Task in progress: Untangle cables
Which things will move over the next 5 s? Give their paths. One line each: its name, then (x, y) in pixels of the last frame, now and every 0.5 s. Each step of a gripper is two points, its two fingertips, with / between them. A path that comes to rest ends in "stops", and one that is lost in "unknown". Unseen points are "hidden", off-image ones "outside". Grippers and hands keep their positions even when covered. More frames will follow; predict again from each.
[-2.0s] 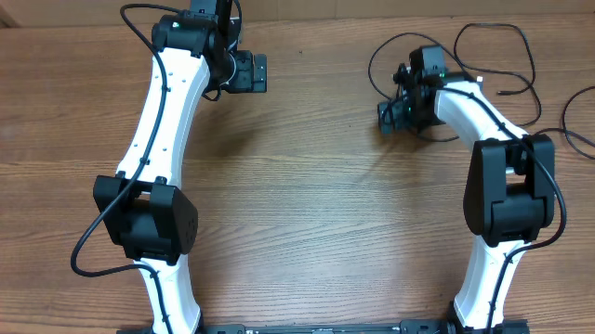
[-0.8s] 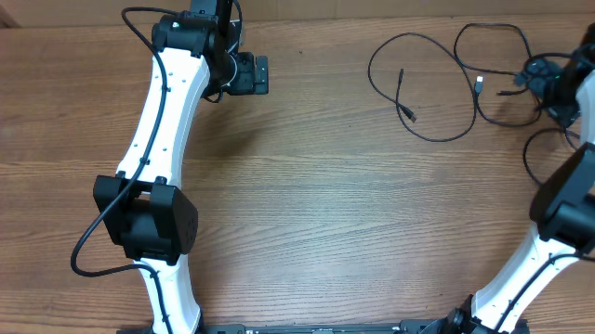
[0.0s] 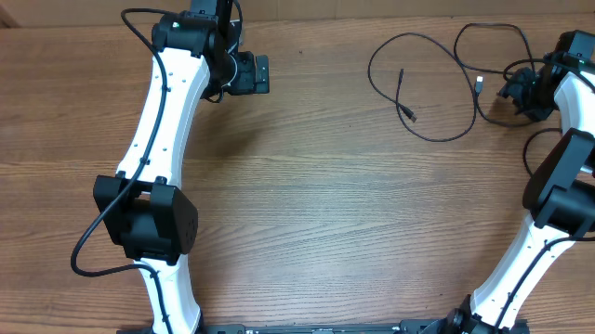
black cable with silver USB plug: (502, 71) (502, 71) (502, 71) (501, 70) (500, 69) (499, 66) (504, 62) (522, 65) (516, 62) (510, 60) (510, 60)
robot's right gripper: (503, 94)/(521, 108) (506, 99)/(537, 117) (518, 102)/(550, 120) (521, 104)/(548, 121) (520, 114)/(535, 123) (534, 104)/(534, 104) (559, 87)/(559, 87) (593, 99)/outside (553, 77)/(555, 79) (539, 69)/(578, 88) (527, 82)/(568, 101)

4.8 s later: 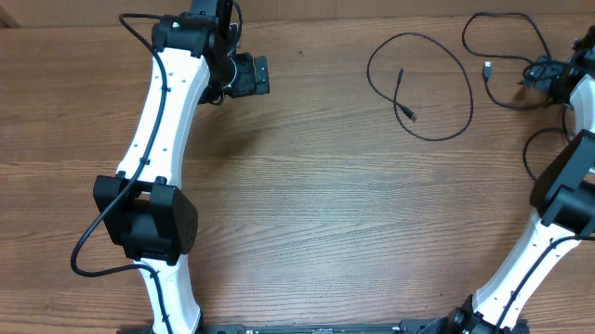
robot's left gripper: (220, 96)/(264, 88) (216, 98)/(258, 91) (200, 72)/(249, 69) (158, 63)/(216, 64) (87, 111)/(161, 108) (6, 193)/(101, 174) (29, 209)/(116, 192) stops
robot's right gripper: (534, 77)/(573, 96) (530, 81)/(573, 100) (570, 60)/outside (569, 66)/outside (557, 77)/outside (562, 104)/outside (552, 102)/outside (548, 99)/outside (542, 107)/outside (539, 111)/outside (522, 87)/outside

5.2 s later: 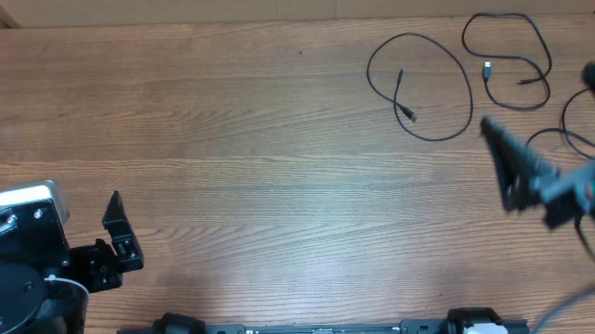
robot's left gripper: (30, 208)/(117, 192) (30, 208)/(117, 192) (30, 208)/(117, 192) (30, 208)/(117, 192) (30, 208)/(117, 192) (30, 208)/(117, 192) (30, 208)/(117, 192) (30, 208)/(117, 192) (30, 208)/(117, 192) (30, 208)/(117, 192) (33, 177)/(118, 160)
robot's right gripper: (490, 123)/(580, 74) (447, 162)/(512, 139) (451, 175)/(511, 164) (443, 176)/(500, 168) (440, 176)/(495, 169) (434, 187)/(484, 184) stops

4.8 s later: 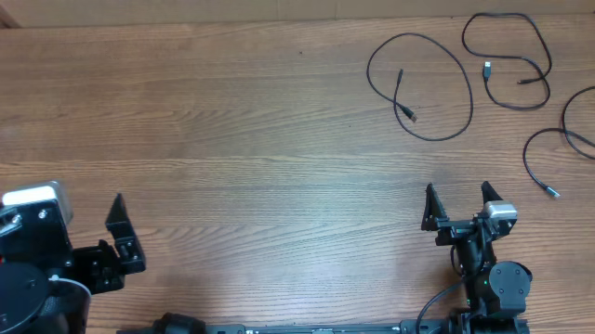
robot's left gripper: (36, 209)/(121, 194) (22, 88)/(121, 94) (142, 140)/(207, 160) (167, 172)/(223, 190) (174, 179)/(229, 197) (165, 189)/(217, 198) (149, 198)/(200, 195) stops

